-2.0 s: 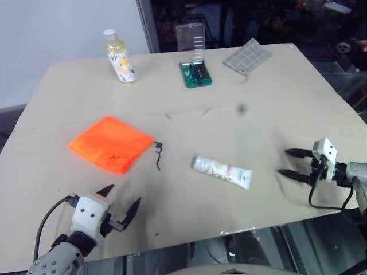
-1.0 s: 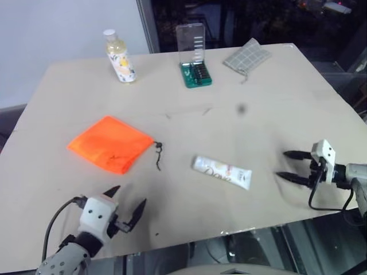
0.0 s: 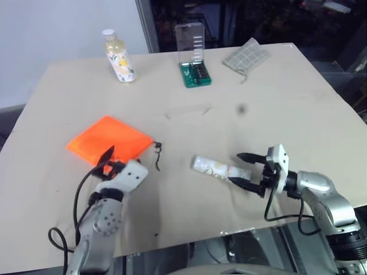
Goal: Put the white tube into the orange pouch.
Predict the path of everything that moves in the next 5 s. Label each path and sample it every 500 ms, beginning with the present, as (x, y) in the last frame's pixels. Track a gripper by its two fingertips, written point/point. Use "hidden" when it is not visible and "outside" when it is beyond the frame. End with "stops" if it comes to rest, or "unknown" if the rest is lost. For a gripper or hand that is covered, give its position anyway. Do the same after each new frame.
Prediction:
white Dove tube: (222, 172) (222, 172) (222, 172) (222, 172) (222, 172) (221, 168) (202, 157) (190, 154) hidden hidden (163, 140)
orange drawstring pouch: (111, 144) (111, 144) (109, 143) (108, 142) (113, 142) (126, 141) (144, 141) (153, 141) (151, 141) (148, 142) (145, 145)
left gripper: (114, 145)/(138, 159) (110, 147)/(136, 157) (97, 143)/(122, 156) (112, 142)/(116, 150) (124, 139)/(127, 143) (141, 135)/(144, 139) (162, 134)/(165, 136) (175, 137)/(179, 140) (182, 143)/(185, 145) (178, 139)/(181, 142) (164, 146)/(168, 148)
right gripper: (236, 155)/(228, 178) (235, 157)/(227, 180) (233, 157)/(224, 180) (229, 160)/(222, 187) (227, 163)/(220, 188) (227, 164)/(223, 177) (210, 154)/(206, 164) (191, 148)/(188, 157) (174, 140)/(172, 147) (175, 132)/(170, 146) (197, 124)/(192, 147)

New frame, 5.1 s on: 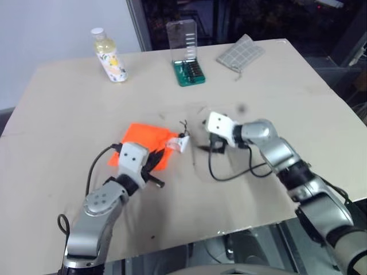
orange drawstring pouch: (144, 146) (147, 145) (149, 145) stops
left gripper: (161, 148)/(165, 150) (169, 150)/(172, 151) (178, 149)/(181, 150) (174, 157)/(178, 158) (171, 156)/(176, 156) (171, 155)/(176, 156) (171, 155)/(176, 156) (171, 155)/(176, 156) (169, 151)/(177, 154) (165, 140)/(184, 153) (171, 118)/(190, 134)
right gripper: (202, 122)/(197, 147) (192, 116)/(185, 136) (180, 118)/(174, 136) (206, 120)/(200, 141) (201, 119)/(189, 137) (195, 121)/(184, 137) (196, 120)/(187, 133) (190, 126)/(187, 131) (192, 107)/(191, 109) (189, 104)/(188, 106) (173, 104)/(172, 107)

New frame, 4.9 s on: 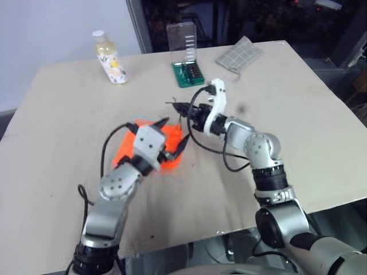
orange drawstring pouch: (150, 146) (149, 147) (150, 147) (151, 147) (151, 147) (152, 148) (154, 147) (153, 148) (155, 147) (160, 145) (167, 138)
left gripper: (169, 117)/(189, 134) (178, 119)/(194, 132) (184, 123)/(194, 134) (186, 127)/(193, 135) (188, 126)/(194, 132) (183, 127)/(189, 131) (181, 128)/(186, 132) (178, 127)/(184, 131) (178, 126)/(183, 131) (179, 125)/(184, 130) (187, 105)/(193, 113)
right gripper: (173, 103)/(173, 105) (171, 109)/(170, 111) (174, 114)/(173, 116) (177, 120)/(176, 123) (203, 127)/(203, 129) (213, 124)/(204, 137) (202, 130)/(195, 144) (199, 142)/(196, 148) (204, 135)/(202, 137) (220, 117)/(218, 120) (217, 88)/(214, 91)

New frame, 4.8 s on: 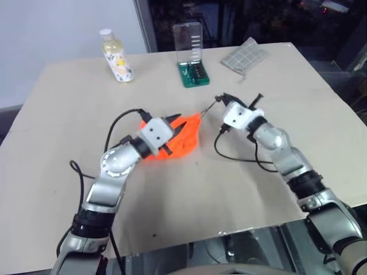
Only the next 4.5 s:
orange drawstring pouch: (167, 138) (167, 139) (168, 138) (168, 138) (168, 137) (167, 137) (173, 133) (177, 130) (185, 125) (188, 121)
left gripper: (181, 114)/(186, 121) (197, 92)/(202, 100) (197, 91)/(202, 98) (198, 90)/(202, 96) (198, 90)/(201, 95) (198, 92)/(201, 96) (199, 97)/(202, 101) (195, 103)/(198, 106) (180, 118)/(192, 130) (149, 151)/(169, 168)
right gripper: (224, 93)/(221, 96) (208, 80)/(204, 84) (206, 82)/(202, 86) (204, 84)/(201, 87) (202, 85)/(199, 88) (205, 78)/(202, 82) (226, 38)/(223, 41) (238, 8)/(235, 12) (244, 30)/(236, 42) (259, 94)/(247, 112)

